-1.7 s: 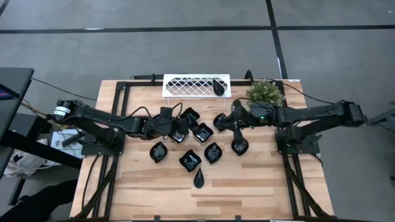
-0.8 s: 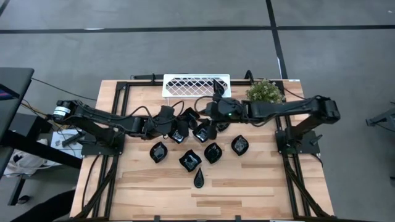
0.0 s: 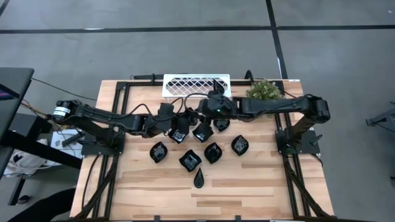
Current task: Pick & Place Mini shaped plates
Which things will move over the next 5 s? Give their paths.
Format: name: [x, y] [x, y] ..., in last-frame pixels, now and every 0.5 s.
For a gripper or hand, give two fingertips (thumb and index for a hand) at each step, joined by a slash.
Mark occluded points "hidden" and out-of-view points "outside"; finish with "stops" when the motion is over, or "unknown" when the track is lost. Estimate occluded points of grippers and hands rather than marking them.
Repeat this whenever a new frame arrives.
black teardrop mini plate: [192, 118] [192, 118] [192, 118] [192, 117] [192, 117] [194, 114] [204, 98] [214, 86] stops
robot's left gripper: [187, 114]/[187, 114] [187, 113]/[187, 113] [188, 112]/[188, 112] [188, 112]/[188, 112] [188, 112]/[190, 113] [180, 111]/[185, 114] [175, 112]/[181, 115] stops
robot's right gripper: [192, 115]/[194, 111] [191, 114]/[192, 109] [191, 112]/[192, 110] [192, 110]/[192, 110] [192, 110]/[192, 110] [195, 107]/[195, 107] [206, 89]/[206, 89] [217, 75]/[217, 75] [219, 78]/[219, 78] [217, 80]/[217, 80] [216, 81]/[216, 81]

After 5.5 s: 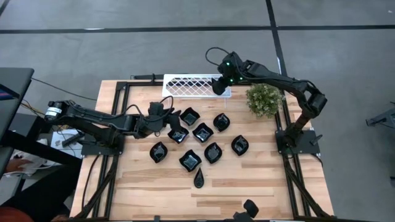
human hand: [20, 160]/[33, 162] [20, 160]/[33, 162] [20, 160]/[33, 163] [20, 160]/[32, 163] [21, 160]/[32, 163] [22, 160]/[35, 164] [22, 162]/[35, 166] [14, 170]/[25, 173] outside outside outside
robot's left gripper: [174, 109]/[180, 111] [174, 109]/[180, 111] [174, 109]/[180, 111] [174, 109]/[180, 111] [174, 109]/[180, 111] [175, 110]/[181, 113] [181, 125]/[185, 131] [183, 138]/[186, 145] [176, 141]/[177, 148] [163, 141]/[162, 148] [162, 142]/[161, 149]
robot's right gripper: [215, 82]/[216, 82] [214, 81]/[216, 80] [216, 78]/[218, 76] [216, 88]/[218, 86] [218, 109]/[218, 106] [215, 137]/[215, 134] [212, 159]/[212, 156] [211, 173]/[211, 170] [206, 182]/[207, 179] [201, 179]/[204, 175] [199, 180]/[203, 175]

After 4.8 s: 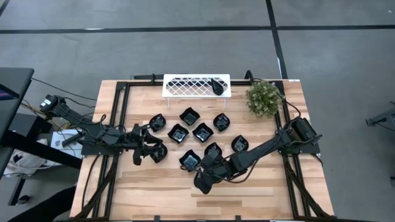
black teardrop mini plate: [199, 179] [199, 179] [199, 179] [199, 179] [199, 179] [199, 181] [198, 183] [197, 192] [195, 204] [195, 202] [198, 183]
robot's right gripper: [199, 180]/[203, 175] [199, 178]/[203, 174] [201, 178]/[205, 174] [199, 177]/[203, 174] [199, 177]/[201, 175] [199, 176]/[200, 175] [198, 182]/[198, 182] [194, 188]/[194, 188] [189, 201]/[189, 201] [192, 202]/[192, 202] [195, 180]/[194, 180]

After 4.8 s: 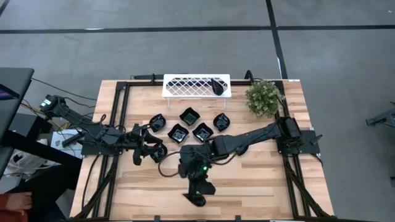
black teardrop mini plate: [195, 199] [202, 158] [214, 113] [218, 88] [217, 85] [217, 85] [217, 86] [217, 87] [217, 87] [217, 87] hidden
human hand: [30, 193]/[31, 197] [30, 193]/[31, 197] [30, 190]/[31, 194] [36, 192]/[41, 198] [38, 191]/[43, 197] [38, 191]/[43, 197] [38, 191]/[43, 197] [38, 191]/[43, 197] [38, 191]/[43, 198] [35, 194]/[39, 199] [28, 198]/[30, 203]
robot's right gripper: [190, 193]/[190, 193] [199, 158]/[199, 158] [211, 108]/[211, 108] [216, 84]/[216, 84] [215, 79]/[215, 79] [213, 80]/[213, 80] [213, 81]/[213, 80] [213, 81]/[214, 80] [214, 76]/[214, 75] [206, 90]/[206, 90] [209, 111]/[209, 111]

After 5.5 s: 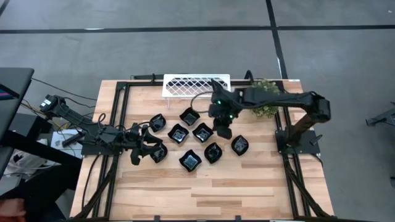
human hand: [23, 200]/[24, 206] [18, 204]/[24, 211] [16, 206]/[27, 212] [25, 195]/[36, 202] [28, 197]/[36, 202] [25, 206]/[31, 211] [22, 203]/[29, 207] [24, 201]/[30, 206] [35, 198]/[41, 204] [42, 189]/[50, 195] [41, 186]/[49, 193]

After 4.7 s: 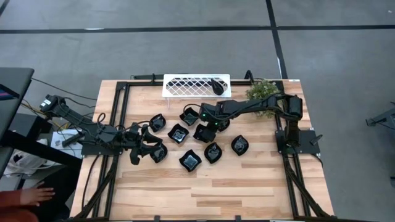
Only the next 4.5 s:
black square mini plate: [202, 133] [199, 126] [195, 117] [195, 96] [198, 84] [197, 84] [195, 86] [195, 85] stops
human hand: [43, 183]/[52, 189] [39, 189]/[47, 195] [37, 194]/[43, 201] [41, 195]/[46, 202] [47, 183]/[51, 188] [41, 183]/[49, 176] [35, 185]/[43, 175] [35, 187]/[42, 177] [35, 189]/[41, 179] [35, 191]/[41, 181]
robot's right gripper: [207, 131]/[207, 130] [206, 124]/[206, 124] [201, 112]/[201, 112] [202, 93]/[202, 93] [208, 81]/[208, 81] [205, 83]/[205, 83] [202, 85]/[202, 85] [205, 83]/[205, 83] stops

